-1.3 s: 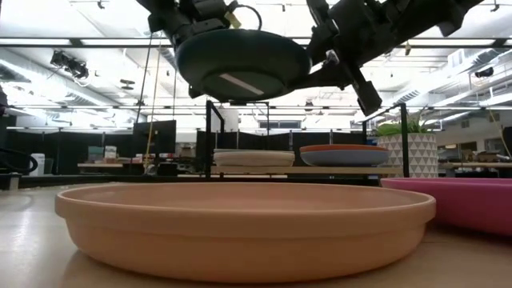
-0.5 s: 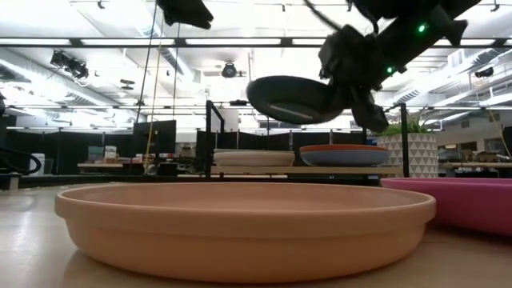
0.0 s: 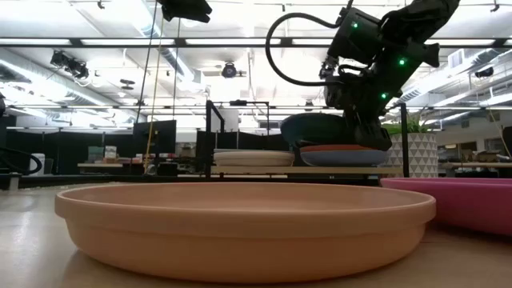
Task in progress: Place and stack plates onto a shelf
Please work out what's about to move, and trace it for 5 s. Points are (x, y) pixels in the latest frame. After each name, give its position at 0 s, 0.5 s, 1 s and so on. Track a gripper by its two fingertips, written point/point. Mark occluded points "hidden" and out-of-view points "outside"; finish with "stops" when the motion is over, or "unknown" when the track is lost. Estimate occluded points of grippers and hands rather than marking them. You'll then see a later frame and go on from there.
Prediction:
dark green plate: (326, 130) (333, 136) (339, 142) (346, 147) stops
peach plate: (245, 231) (245, 231) (245, 231) (245, 231) (245, 231) (245, 231) (250, 232) (227, 212) (250, 121) (257, 107) (256, 129)
robot's left gripper: (210, 20)/(211, 11) (208, 22)/(210, 14) (195, 22)/(192, 11) (193, 46)/(186, 38) (172, 92)/(161, 84) (144, 143)/(111, 136) (132, 171)/(81, 180) (118, 202)/(85, 211) (198, 88)/(197, 87) (261, 88)/(261, 88) (263, 122)/(263, 122)
robot's right gripper: (341, 140)/(340, 135) (344, 141)/(342, 130) (338, 117)/(335, 108) (362, 144)/(360, 133) (354, 143)/(353, 132) (347, 96)/(348, 90) (345, 95)/(346, 91) (345, 100)/(345, 95) (346, 101)/(347, 96) (348, 97)/(351, 90) (348, 96)/(351, 89)

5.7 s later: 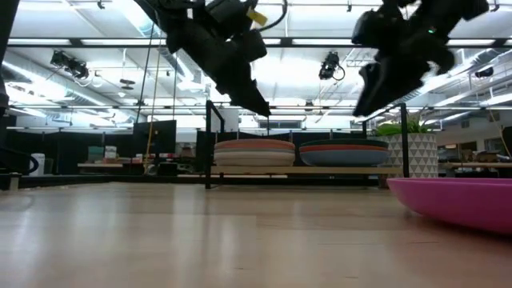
magenta plate: (501, 206) (501, 206) (496, 187) (480, 185) (461, 187) (449, 194) (460, 197) (490, 197) (490, 197) (489, 197) (474, 176)
robot's left gripper: (269, 115)/(267, 110) (228, 114)/(221, 111) (221, 61)/(214, 55) (230, 74)/(218, 72) (254, 120)/(238, 129) (331, 126)/(312, 156) (365, 158)/(346, 185) (347, 189)/(345, 192) (308, 158)/(308, 158) (263, 154)/(262, 154) (288, 134)/(279, 140)
robot's right gripper: (361, 115)/(354, 115) (433, 146)/(415, 155) (478, 201)/(457, 206) (417, 170)/(416, 170) (401, 160)/(400, 161) (405, 159)/(404, 160) (404, 142)/(404, 143) (427, 141)/(426, 142) (496, 166)/(491, 168) (507, 197)/(498, 199) (451, 178)/(451, 178)

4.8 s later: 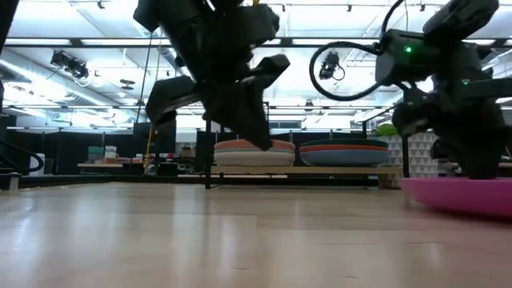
magenta plate: (487, 198) (455, 145) (423, 92) (395, 69) (370, 67) (352, 76) (347, 112) (343, 137) (344, 141) stops
robot's left gripper: (268, 148)/(267, 149) (316, 108)/(297, 126) (346, 68)/(329, 94) (338, 80)/(334, 87) (331, 84)/(327, 89) (326, 81)/(326, 86) (332, 118)/(332, 121) (331, 123)/(329, 134) (326, 117)/(327, 121) (330, 120)/(331, 127) (306, 78)/(305, 78)
robot's right gripper: (483, 195)/(483, 195) (421, 153)/(421, 154) (388, 125)/(388, 126) (378, 116)/(377, 119) (359, 74)/(358, 82) (366, 17)/(366, 25) (367, 15)/(366, 23) (368, 16)/(367, 23) (367, 16)/(366, 23) (364, 18)/(363, 25) (370, 35)/(369, 41)

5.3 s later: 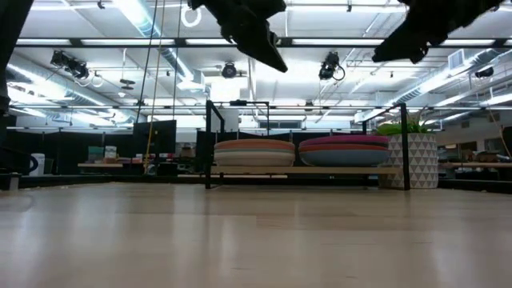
robot's left gripper: (288, 68)/(287, 68) (260, 74)/(258, 74) (202, 51)/(201, 50) (170, 63)/(170, 62) (155, 77)/(154, 76) (146, 79)/(146, 79) (144, 65)/(144, 65) stops
robot's right gripper: (374, 52)/(372, 58) (381, 69)/(378, 78) (387, 76)/(383, 84) (390, 88)/(387, 95) (389, 87)/(385, 92) (385, 55)/(382, 59) stops

